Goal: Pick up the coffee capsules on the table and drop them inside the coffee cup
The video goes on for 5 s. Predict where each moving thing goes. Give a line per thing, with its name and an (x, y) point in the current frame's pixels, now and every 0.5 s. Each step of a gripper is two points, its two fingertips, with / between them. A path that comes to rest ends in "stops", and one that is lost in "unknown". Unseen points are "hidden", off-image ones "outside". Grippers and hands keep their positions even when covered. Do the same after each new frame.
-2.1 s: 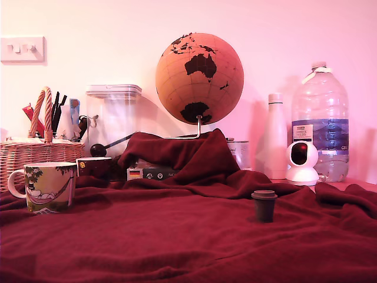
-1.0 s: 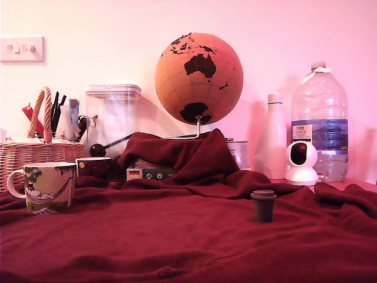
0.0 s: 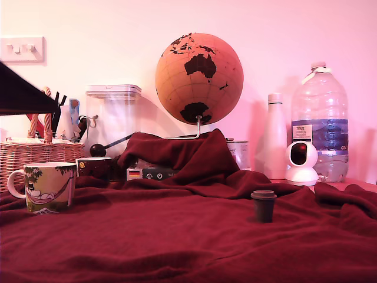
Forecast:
gripper: (57, 106)/(57, 106) (64, 120)/(64, 120) (57, 130)/(73, 123) (83, 130)/(100, 124) (113, 155)/(133, 152) (130, 173)/(151, 173) (161, 181)/(183, 182) (187, 191)/(212, 193) (204, 184)/(229, 185) (220, 185)/(246, 187) (235, 188)/(263, 189)

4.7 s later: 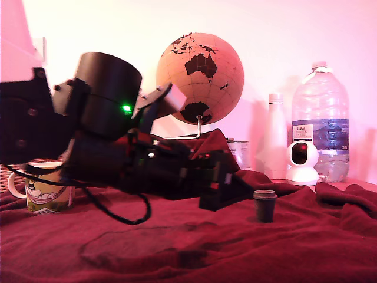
dark coffee capsule: (265, 206) (265, 206) (265, 206) (265, 206) (265, 206) (267, 206) (266, 200) (265, 186) (260, 141) (242, 119) (213, 115)
gripper: (226, 190)/(253, 192) (243, 197)/(271, 198) (254, 203)/(282, 203) (260, 208)/(288, 207) (264, 217)/(293, 216) (269, 218)/(286, 218) (271, 219)/(285, 219) (272, 201)/(285, 199) (268, 154)/(281, 150) (243, 131)/(255, 128) (226, 129)/(237, 126)

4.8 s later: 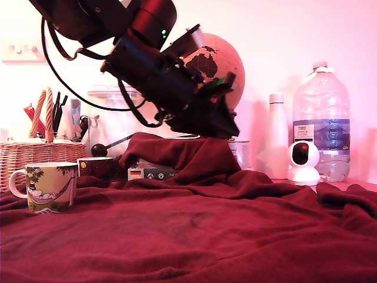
dark coffee capsule: (224, 122) (196, 104) (167, 87) (133, 86) (99, 89) (55, 100) (13, 109) hidden hidden hidden (16, 137)
gripper: (228, 136)/(239, 133) (208, 111)/(219, 107) (171, 101)/(182, 97) (146, 106)/(157, 102) (104, 107)/(115, 104) (60, 117)/(72, 114) (14, 128)/(28, 125) outside outside outside/(10, 127) (16, 143)/(29, 140)

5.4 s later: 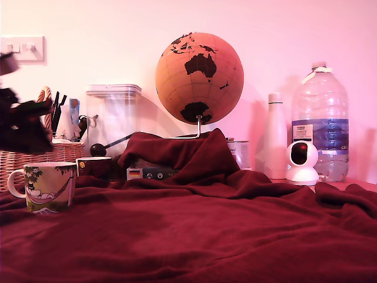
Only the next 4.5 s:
dark coffee capsule: (39, 142) (48, 154) (48, 157) (48, 157) hidden hidden hidden hidden hidden hidden
gripper: (39, 153)/(51, 150) (50, 164)/(62, 161) (49, 167)/(61, 165) (48, 168)/(61, 164) (39, 163)/(69, 156) (32, 141)/(61, 134) (23, 116)/(46, 111) (27, 89)/(28, 89) outside outside

